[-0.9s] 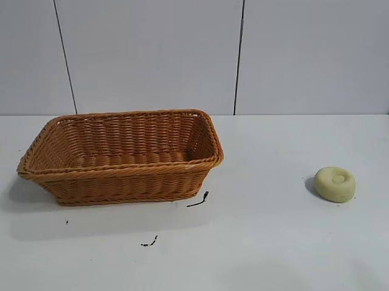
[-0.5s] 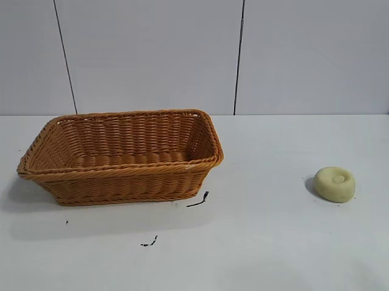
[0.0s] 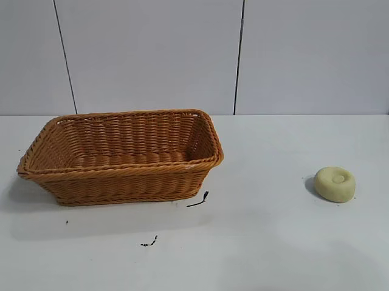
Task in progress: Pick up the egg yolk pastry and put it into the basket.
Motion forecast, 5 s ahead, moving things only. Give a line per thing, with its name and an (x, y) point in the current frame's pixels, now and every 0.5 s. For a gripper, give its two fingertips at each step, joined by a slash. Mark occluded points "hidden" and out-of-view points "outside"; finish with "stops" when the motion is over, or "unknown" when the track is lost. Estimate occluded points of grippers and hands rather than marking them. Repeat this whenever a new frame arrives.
pale yellow egg yolk pastry: (334, 184) (334, 184) (334, 184) (334, 184) (334, 184) (334, 184) (334, 183) (334, 181) (335, 120) (321, 62) (247, 85)
black robot gripper: outside (354, 135)/(388, 133) (324, 137)/(386, 136) (317, 157)/(374, 155) (309, 177)/(361, 174) (307, 186)/(354, 183) (324, 186)/(347, 176) (326, 185)/(346, 175) (327, 124)/(349, 112) (312, 66)/(336, 52) (239, 90)/(260, 77)

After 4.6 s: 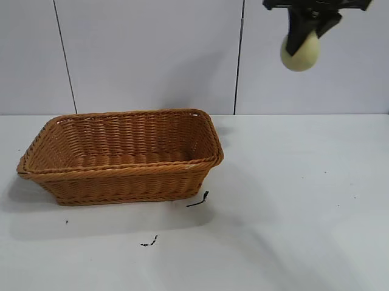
pale yellow egg yolk pastry: (300, 51) (226, 99) (153, 147) (143, 154) stops
black robot gripper: (291, 55)/(314, 41) (219, 103)/(239, 90) (147, 151)/(163, 140) (153, 129)/(186, 120) (213, 82)/(254, 76) (283, 61)/(329, 57) (318, 59)/(365, 56) (388, 50)/(388, 47) outside outside outside

